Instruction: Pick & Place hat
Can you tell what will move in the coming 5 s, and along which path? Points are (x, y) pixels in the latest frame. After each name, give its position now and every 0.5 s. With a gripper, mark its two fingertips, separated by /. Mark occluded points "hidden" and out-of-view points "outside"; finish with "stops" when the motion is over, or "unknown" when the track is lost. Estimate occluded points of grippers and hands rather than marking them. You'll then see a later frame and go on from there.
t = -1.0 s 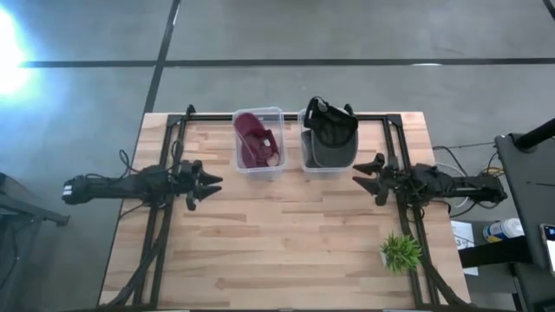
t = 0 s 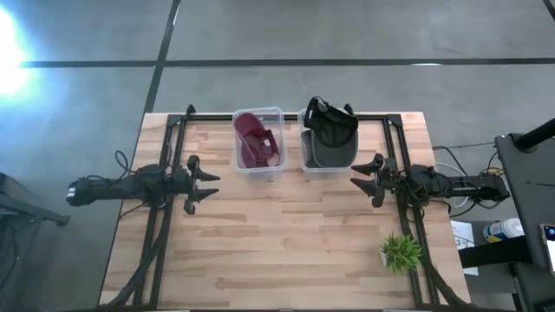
robot's right gripper: (350, 179)/(351, 168) (350, 179)/(351, 168) (350, 181)/(351, 168) (356, 199)/(352, 183) (358, 204)/(353, 190) stops

